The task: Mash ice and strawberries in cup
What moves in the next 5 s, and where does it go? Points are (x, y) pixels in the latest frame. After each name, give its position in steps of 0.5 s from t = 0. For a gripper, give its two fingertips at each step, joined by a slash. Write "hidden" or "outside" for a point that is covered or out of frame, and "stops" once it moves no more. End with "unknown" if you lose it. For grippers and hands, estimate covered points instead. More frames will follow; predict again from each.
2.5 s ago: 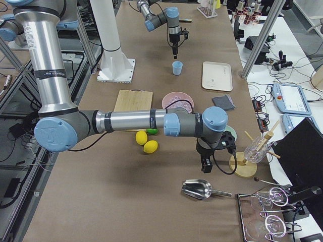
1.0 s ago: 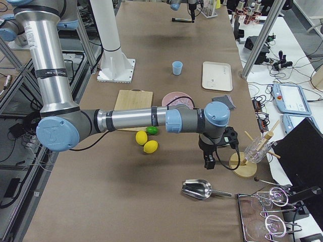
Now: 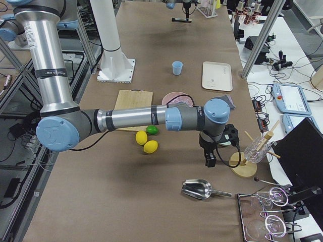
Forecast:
steel muddler with black tip: (182, 20) (182, 20) (182, 20) (182, 20) (185, 20) (189, 20) (193, 20) (196, 22) (198, 25) (192, 31) (183, 39)
robot's left gripper: (187, 16)/(187, 20) (187, 16)/(187, 21) (187, 17)/(187, 21) (186, 19)/(186, 22) (186, 20)/(185, 22) (189, 21)/(188, 23) (198, 21)/(197, 22) (205, 24)/(204, 25) (206, 25)/(204, 26) (196, 32)/(193, 32) (186, 38)/(184, 37)

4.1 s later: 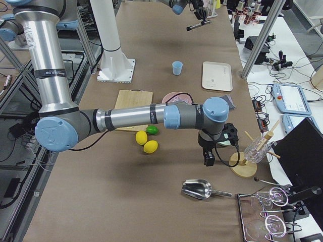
steel muddler with black tip: (199, 25) (190, 33) (181, 41) (181, 45) (181, 49) (181, 50) (181, 51) (180, 53) (180, 55) (180, 56) (182, 54)
robot's left gripper: (205, 25)/(203, 26) (191, 36)/(188, 36) (188, 38)/(186, 38) (192, 42)/(188, 42) (184, 46)/(181, 47) (182, 49)/(178, 49) (184, 48)/(181, 48) (185, 49)/(182, 49) (184, 52)/(181, 52) (186, 51)/(183, 51) (188, 48)/(185, 49)

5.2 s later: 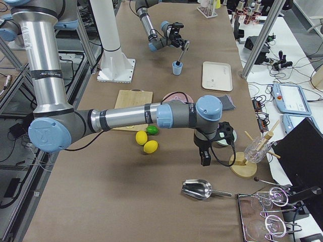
steel muddler with black tip: (183, 53) (180, 55) (183, 47) (185, 42) (186, 38) (187, 35) (189, 27) (191, 18) (191, 11) (184, 11) (181, 13)
robot's left gripper: (187, 50)/(184, 50) (184, 52)/(181, 52) (187, 44)/(184, 44) (191, 38)/(188, 39) (196, 37)/(194, 37) (193, 36)/(192, 37) (193, 31)/(193, 32) (197, 18)/(197, 19) (195, 11)/(195, 13) (187, 12)/(187, 14) (184, 14)/(184, 16)
robot's right gripper: (199, 145)/(203, 163) (197, 145)/(202, 163) (196, 145)/(201, 163) (196, 144)/(201, 162) (196, 144)/(200, 162) (194, 145)/(198, 163) (192, 144)/(195, 162) (192, 145)/(194, 163) (193, 146)/(196, 164) (194, 144)/(197, 162) (195, 142)/(198, 160)

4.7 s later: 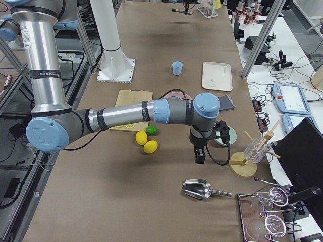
steel muddler with black tip: (182, 12) (180, 14) (178, 17) (178, 19) stops
robot's left gripper: (186, 13)/(186, 14) (183, 16)/(183, 17) (182, 18)/(182, 20) (182, 19)/(182, 20) (187, 14)/(186, 18) (199, 4)/(198, 9) outside outside outside outside outside

